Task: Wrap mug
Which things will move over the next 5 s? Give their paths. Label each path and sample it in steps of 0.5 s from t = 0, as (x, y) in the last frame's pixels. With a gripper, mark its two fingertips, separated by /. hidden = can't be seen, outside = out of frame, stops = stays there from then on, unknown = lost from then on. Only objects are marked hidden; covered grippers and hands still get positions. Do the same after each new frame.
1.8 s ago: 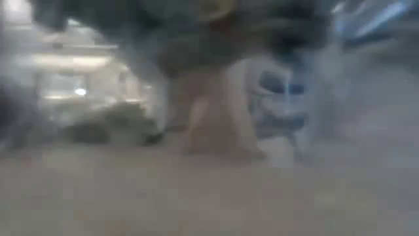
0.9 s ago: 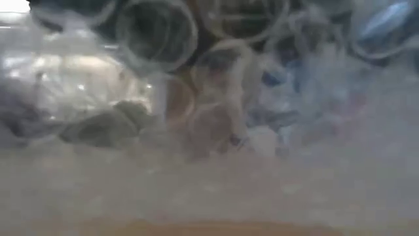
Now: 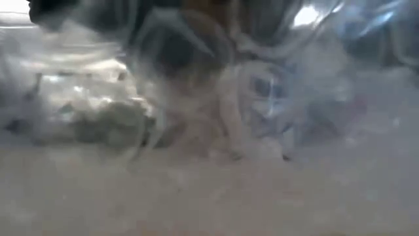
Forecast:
bubble wrap sheet: (216, 125) (216, 125) (252, 164) (252, 164) (252, 164) (243, 153) (228, 107) (232, 98) (255, 108) (267, 110) (271, 110)
left gripper: (238, 62)/(229, 66) (238, 62)/(229, 66) (237, 63)/(229, 68) (212, 49)/(204, 53) (189, 37)/(179, 40) (174, 24)/(162, 30) (167, 21)/(151, 25) (155, 10)/(137, 23) (164, 7)/(149, 17) (195, 24)/(182, 30) (230, 48)/(219, 57)
right gripper: (247, 51)/(259, 43) (247, 51)/(259, 43) (246, 55)/(254, 47) outside (383, 29)/(399, 34) (312, 42)/(369, 86) (290, 28)/(318, 36) (262, 41)/(275, 35) (247, 57)/(267, 58) (246, 60)/(274, 66) (247, 59)/(278, 66)

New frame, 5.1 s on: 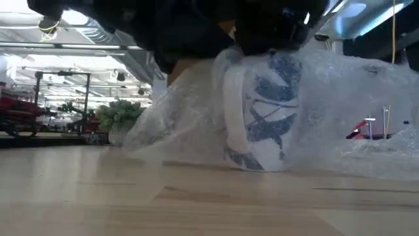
blue and white mug: (263, 113) (271, 112) (278, 112) (288, 112) (308, 117) (291, 117) (248, 115) (215, 114) (196, 114) (180, 113) (181, 113)
bubble wrap sheet: (272, 109) (282, 105) (292, 101) (301, 98) (301, 102) (296, 102) (283, 104) (269, 102) (254, 97) (242, 92) (244, 95)
bubble wrap sheet: (378, 155) (378, 155) (378, 155) (378, 155) (378, 155) hidden hidden hidden hidden (354, 157) (354, 157)
left gripper: (237, 52)/(226, 62) (234, 58)/(225, 67) (232, 64)/(224, 72) (236, 68)/(230, 75) (235, 65)/(230, 74) (231, 62)/(224, 71) (220, 55)/(209, 64) (207, 51)/(194, 61) (192, 54)/(179, 63) (180, 56)/(167, 64) (186, 51)/(172, 60)
right gripper: (247, 59)/(278, 66) (252, 56)/(275, 57) (256, 53)/(272, 49) (257, 45)/(272, 39) (311, 25)/(325, 22) (322, 23)/(339, 26) (293, 23)/(311, 24) (273, 24)/(292, 22) (267, 25)/(286, 21) (257, 27)/(277, 22) (239, 32)/(257, 30)

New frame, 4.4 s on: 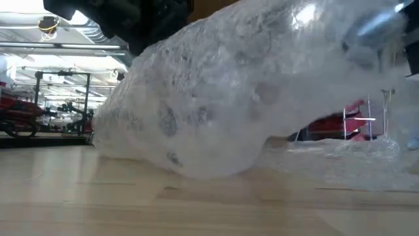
blue and white mug: (180, 113) (181, 113) (182, 110) (214, 110) (226, 112) (230, 112) (233, 113) (238, 112) (241, 112) stops
bubble wrap sheet: (242, 92) (242, 95) (252, 95) (226, 101) (227, 112) (230, 113) (234, 114) (239, 114) (246, 112) (266, 109) (285, 110)
left gripper: (180, 56)/(167, 64) (180, 56)/(167, 64) (209, 31)/(193, 41) (187, 16)/(172, 22) (216, 50)/(203, 60) (218, 54)/(204, 63) (220, 57)/(206, 66) (169, 69)/(152, 69) (109, 105)/(95, 105) (170, 72)/(157, 79) (226, 56)/(213, 66)
right gripper: (262, 26)/(282, 20) (239, 31)/(259, 29) (238, 33)/(252, 33) (222, 44)/(238, 45) (231, 53)/(253, 59) (232, 55)/(255, 62) (234, 58)/(257, 64) (238, 59)/(264, 66) (242, 59)/(268, 66) (242, 59)/(268, 66) (239, 59)/(263, 66)

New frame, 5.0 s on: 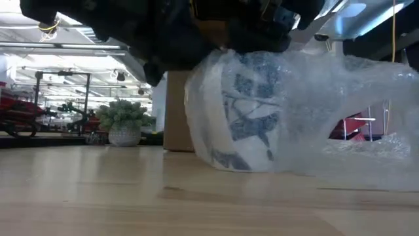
blue and white mug: (242, 113) (244, 113) (242, 113) (248, 114) (252, 114) (254, 114) (256, 113) (256, 113) (255, 113) (259, 113) (260, 114)
bubble wrap sheet: (285, 110) (288, 105) (285, 106) (289, 105) (286, 105) (282, 108) (287, 111) (286, 110) (285, 110) (288, 110) (295, 104)
bubble wrap sheet: (359, 157) (364, 157) (364, 157) (366, 157) (368, 157) (369, 156) (370, 155) stops
left gripper: (226, 56)/(213, 66) (224, 56)/(211, 66) (219, 55)/(207, 66) (225, 54)/(212, 65) (227, 53)/(215, 64) (228, 54)/(216, 64) (213, 48)/(202, 56) (184, 74)/(176, 81) (223, 36)/(211, 43) (232, 59)/(213, 75) (229, 59)/(211, 75)
right gripper: (239, 59)/(263, 66) (249, 56)/(268, 60) (229, 51)/(255, 56) (241, 52)/(264, 56) (237, 43)/(255, 44) (232, 41)/(253, 43) (248, 59)/(278, 66) (247, 59)/(277, 66) (247, 59)/(277, 66) (250, 59)/(280, 64) (274, 43)/(284, 36)

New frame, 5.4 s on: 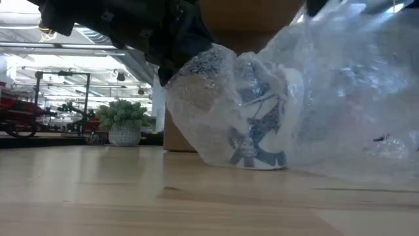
blue and white mug: (261, 114) (263, 114) (279, 113) (293, 113) (263, 110) (213, 106) (178, 106) (175, 108) (173, 109) (174, 110) (170, 111)
bubble wrap sheet: (298, 100) (285, 108) (292, 107) (298, 107) (268, 104) (225, 100) (185, 98) (178, 100) (188, 100) (201, 97) (196, 96)
bubble wrap sheet: (372, 154) (372, 154) (372, 154) (372, 154) (358, 154) (342, 155) (335, 155) (333, 155) (333, 155) stops
left gripper: (224, 59)/(206, 75) (241, 59)/(223, 73) (223, 58)/(211, 67) (203, 71)/(196, 77) (185, 64)/(171, 81) (160, 40)/(135, 63) (136, 36)/(106, 52) (151, 37)/(118, 54) (160, 38)/(118, 61) (160, 38)/(110, 70) (156, 45)/(107, 73)
right gripper: (310, 16)/(319, 10) (259, 47)/(274, 43) (267, 56)/(285, 55) (276, 62)/(297, 66) (260, 56)/(282, 62) (226, 48)/(248, 58) (193, 52)/(215, 62) (187, 55)/(210, 65) (189, 44)/(219, 53) (208, 27)/(242, 34) (229, 26)/(253, 29)

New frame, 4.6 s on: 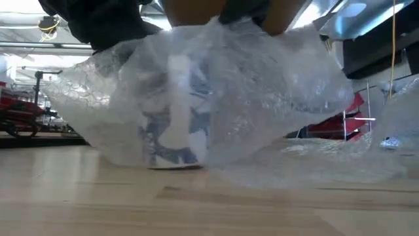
blue and white mug: (175, 111) (169, 111) (166, 110) (166, 110) (168, 111) (172, 111) (175, 112) (159, 107) (160, 107) (166, 108) (172, 110)
bubble wrap sheet: (200, 96) (196, 96) (188, 97) (176, 99) (167, 100) (159, 101) (152, 102) (136, 101) stops
left gripper: (160, 38)/(110, 71) (155, 47)/(107, 74) (152, 52)/(105, 76) (153, 52)/(106, 76) (155, 50)/(110, 74) (156, 46)/(115, 70) (157, 43)/(121, 67) (149, 49)/(115, 72) (149, 49)/(115, 72) (153, 48)/(117, 74) (158, 46)/(119, 75)
right gripper: (219, 24)/(249, 29) (232, 26)/(254, 28) (234, 32)/(251, 32) (223, 43)/(235, 42) (213, 51)/(225, 51) (205, 56)/(219, 60) (196, 62)/(213, 69) (189, 42)/(200, 36) (242, 90)/(250, 85) (218, 73)/(231, 74) (195, 55)/(212, 63)

